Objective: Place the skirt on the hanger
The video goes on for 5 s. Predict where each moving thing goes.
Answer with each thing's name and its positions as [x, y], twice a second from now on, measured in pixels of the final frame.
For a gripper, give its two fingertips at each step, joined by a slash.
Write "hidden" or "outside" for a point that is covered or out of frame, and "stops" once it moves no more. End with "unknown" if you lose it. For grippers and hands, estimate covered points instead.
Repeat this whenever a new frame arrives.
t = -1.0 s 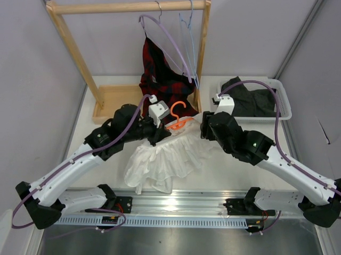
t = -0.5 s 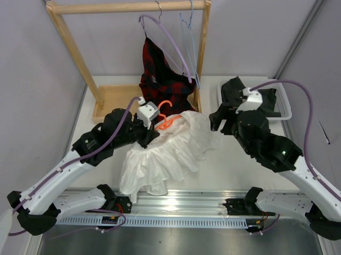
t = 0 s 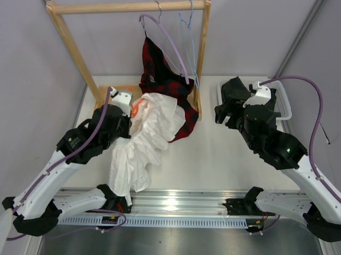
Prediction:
white ruffled skirt: [143, 139] [127, 121] [125, 98] [120, 80] [119, 65] [121, 57] [123, 57] [119, 64] [113, 74] [118, 73] [117, 74]
orange plastic hanger: [133, 107] [111, 87] [105, 61] [101, 44] [100, 31] [101, 22] [103, 23] [101, 25] [100, 28] [102, 29] [102, 30]
robot's left gripper: [129, 122]/[130, 122] [111, 103]/[112, 103] [108, 78]/[109, 78] [99, 57]/[100, 57] [102, 47]/[103, 47] [104, 36]/[105, 36] [107, 39]/[108, 39] [103, 38]/[108, 38] [94, 36]/[110, 36] [94, 43]/[113, 45] [128, 104]/[142, 109]
robot's right gripper: [217, 107]/[235, 110] [217, 106]/[234, 109] [216, 104]/[233, 107] [210, 96]/[226, 98] [205, 92]/[220, 93] [206, 89]/[221, 91] [205, 89]/[220, 91] [205, 90]/[220, 91] [205, 91]/[220, 92] [211, 97]/[228, 99] [215, 113]/[232, 116]

